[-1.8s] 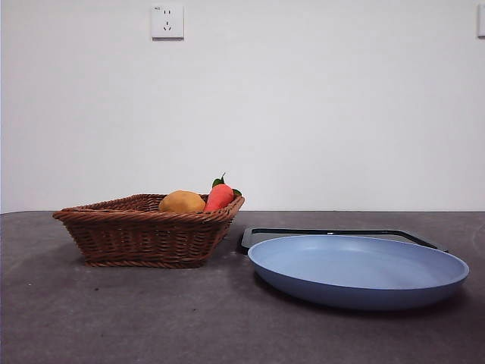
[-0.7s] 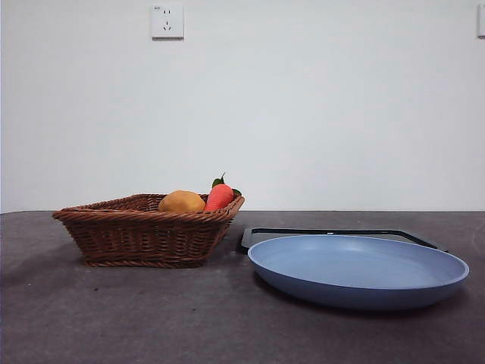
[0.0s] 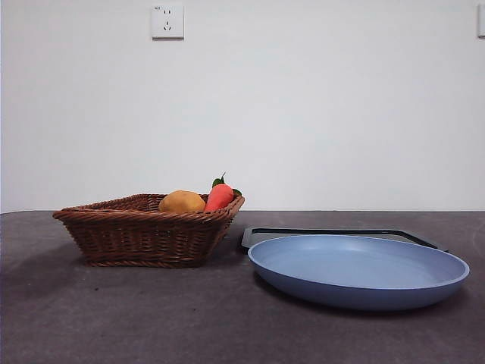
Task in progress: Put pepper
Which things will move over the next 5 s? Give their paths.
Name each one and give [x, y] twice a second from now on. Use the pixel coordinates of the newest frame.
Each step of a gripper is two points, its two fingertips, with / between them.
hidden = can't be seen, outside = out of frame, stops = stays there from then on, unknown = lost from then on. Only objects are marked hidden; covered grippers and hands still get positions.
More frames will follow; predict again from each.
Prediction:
blue plate: [358, 271] [358, 271] [358, 271] [358, 271] [350, 271] [375, 147] [386, 91] [386, 91] [386, 91] [386, 94] [369, 128]
brown wicker basket: [149, 231] [149, 231] [149, 231] [149, 231] [149, 231] [149, 231] [149, 231] [149, 231] [153, 232] [159, 232] [161, 233]
left gripper: outside outside outside outside outside [58, 94]/[104, 65] [137, 187]/[182, 182] [141, 216]/[185, 213] [143, 236]/[182, 234] [145, 219]/[174, 220] [190, 146]/[215, 144]
right gripper: outside outside [433, 168]/[480, 190] [419, 258]/[464, 273] [427, 266]/[435, 271] [454, 135]/[462, 141] [474, 81]/[482, 89] [474, 81]/[482, 89] [474, 81]/[482, 89] [473, 83]/[481, 91] [452, 121]/[460, 128]

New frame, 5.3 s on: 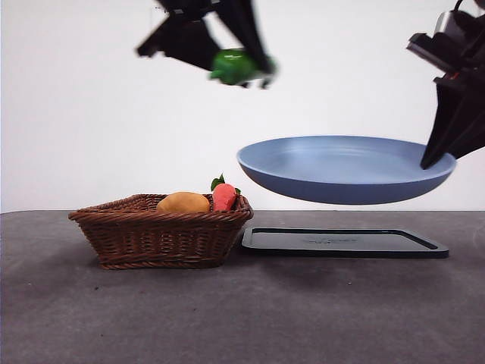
blue plate: [346, 169] [348, 179] [349, 179] [354, 182] [352, 202] [345, 226] stops
green pepper: [242, 67] [322, 168] [335, 171] [343, 172] [344, 194] [340, 222] [339, 226] stops
left gripper: [244, 83]/[270, 73] [312, 175]/[349, 180] [312, 180]/[357, 179] [279, 61]/[321, 54] outside outside outside outside outside outside outside
right gripper: [424, 168]/[431, 174] [427, 174]/[434, 180] [430, 175]/[438, 180] [435, 182]/[441, 187] [424, 202]/[430, 207] [406, 226]/[412, 231] [405, 199]/[426, 208] outside outside outside outside

